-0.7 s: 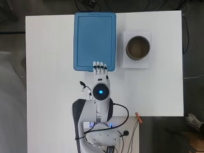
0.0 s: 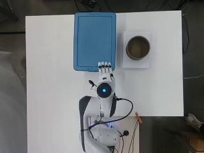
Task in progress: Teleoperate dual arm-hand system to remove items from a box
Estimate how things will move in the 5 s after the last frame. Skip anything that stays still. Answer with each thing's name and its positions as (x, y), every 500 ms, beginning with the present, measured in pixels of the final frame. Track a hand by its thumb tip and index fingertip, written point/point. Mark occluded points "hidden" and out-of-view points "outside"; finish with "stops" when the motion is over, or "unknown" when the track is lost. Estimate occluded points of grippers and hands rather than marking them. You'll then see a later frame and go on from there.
blue plastic lid: (95, 41) (95, 41) (95, 41) (94, 39) (94, 19) (92, 7) (88, 15) stops
red snack packet: hidden hidden hidden hidden hidden hidden (94, 44) (94, 47) hidden (96, 51) hidden
five-fingered robot hand: (90, 81)/(99, 63) (90, 76)/(96, 59) (90, 71)/(93, 55) (94, 66)/(96, 52) (90, 53)/(88, 38) (89, 44)/(85, 31) (94, 49)/(92, 40) (93, 50)/(91, 42) (95, 52)/(95, 46) (105, 54)/(105, 46) (122, 50)/(122, 42)

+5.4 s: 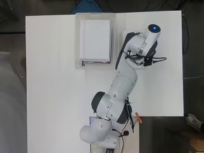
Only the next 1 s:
five-fingered robot hand: (135, 46)/(136, 39) (113, 52)/(119, 39) (90, 58)/(103, 38)

